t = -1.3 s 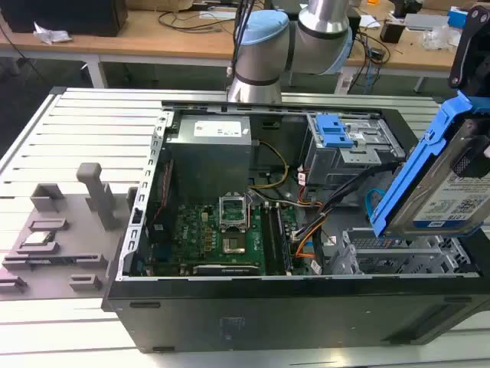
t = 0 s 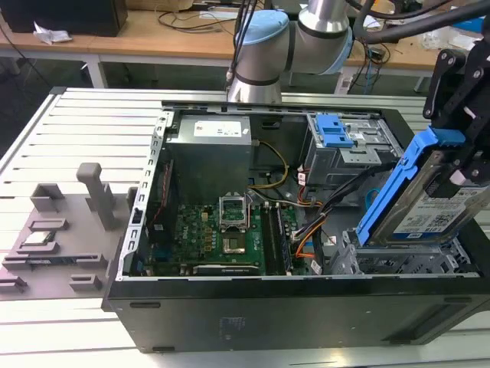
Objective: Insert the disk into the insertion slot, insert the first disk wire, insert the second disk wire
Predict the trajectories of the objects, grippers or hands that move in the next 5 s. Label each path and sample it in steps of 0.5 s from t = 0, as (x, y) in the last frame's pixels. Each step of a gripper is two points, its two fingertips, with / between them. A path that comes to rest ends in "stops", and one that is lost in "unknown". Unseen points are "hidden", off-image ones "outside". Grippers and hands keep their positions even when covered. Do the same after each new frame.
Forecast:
hard disk in blue caddy: (423, 195) (419, 200) (415, 204) (412, 208) (408, 213) (404, 219) (400, 224) (398, 227) (391, 238) (388, 242) (382, 254)
black two-finger gripper: (438, 195)/(434, 182) (433, 199)/(429, 187) (427, 204)/(424, 192) (422, 208)/(419, 197) (416, 214)/(413, 203) (411, 221)/(408, 210) (405, 228)/(403, 216) (402, 231)/(399, 220) (402, 235)/(394, 204) (404, 234)/(393, 201) (411, 225)/(392, 203)

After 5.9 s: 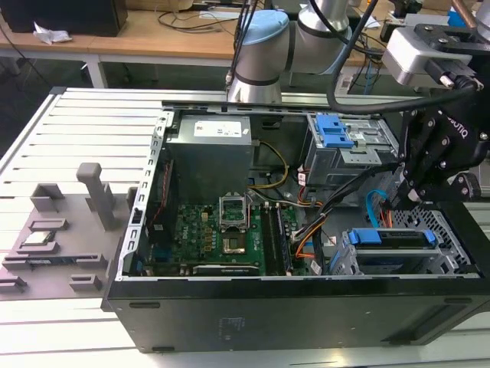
black two-finger gripper: (400, 208)/(397, 204) (401, 208)/(397, 204) (401, 209)/(397, 203) (405, 209)/(400, 200) (410, 209)/(402, 197) (414, 209)/(405, 194) (415, 207)/(405, 191) (410, 208)/(400, 192) (405, 210)/(396, 194) (404, 211)/(395, 196) (402, 211)/(396, 199)

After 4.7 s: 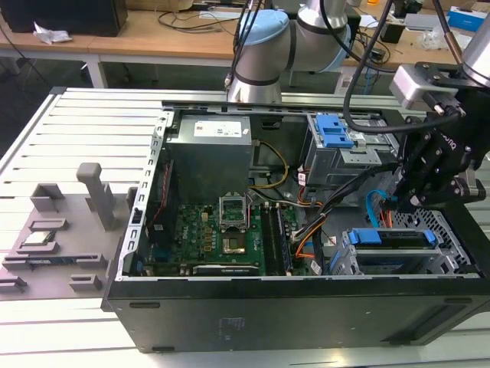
red, orange and black power cable: (387, 215) (387, 215) (388, 216) (391, 219) (393, 221) stops
black two-finger gripper: (403, 212)/(394, 196) (402, 210)/(396, 201) (401, 211)/(399, 206) (406, 222)/(403, 217) (408, 228)/(406, 224) (410, 232)/(407, 227) (410, 234)/(407, 229) stops

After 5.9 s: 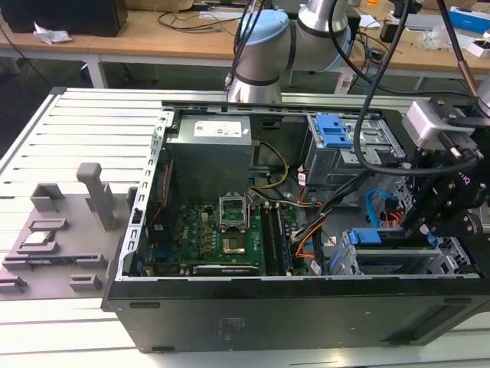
black two-finger gripper: (410, 238)/(408, 234) (411, 237)/(409, 232) (412, 235)/(410, 231) (413, 234)/(410, 229) (413, 232)/(411, 227) (424, 218)/(421, 214) (432, 208)/(429, 204) (433, 207)/(430, 202) (437, 210)/(427, 196) (434, 212)/(421, 192) (423, 212)/(411, 192)

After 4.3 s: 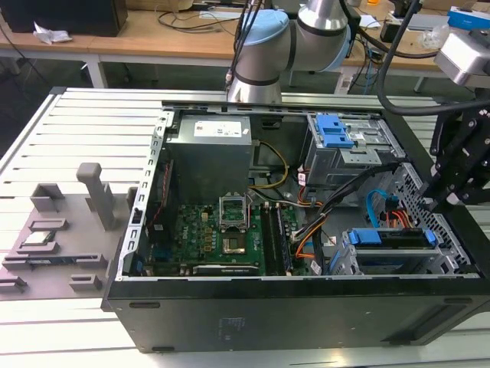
black two-finger gripper: (439, 212)/(425, 192) (428, 212)/(415, 192) (417, 212)/(405, 192) (406, 212)/(395, 191) (395, 212)/(385, 191) (389, 210)/(383, 196) (387, 207)/(384, 202) (387, 208)/(385, 203) (389, 213)/(386, 208) (390, 220)/(388, 215) (392, 226)/(389, 221)

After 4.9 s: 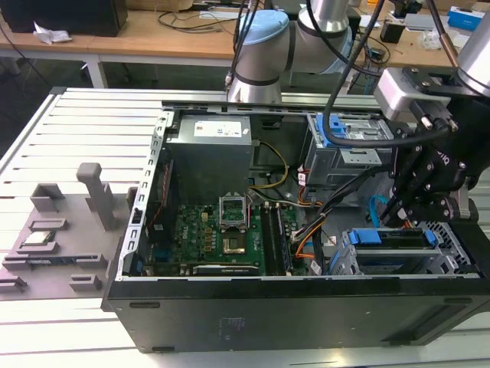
black two-finger gripper: (391, 225)/(389, 220) (393, 229)/(391, 223) (394, 232)/(392, 226) (394, 233)/(391, 228) (394, 234)/(392, 228) (394, 233)/(392, 228) (394, 233)/(392, 228) (393, 234)/(391, 229) (392, 235)/(390, 230) (398, 229)/(392, 218) (401, 225)/(394, 210)

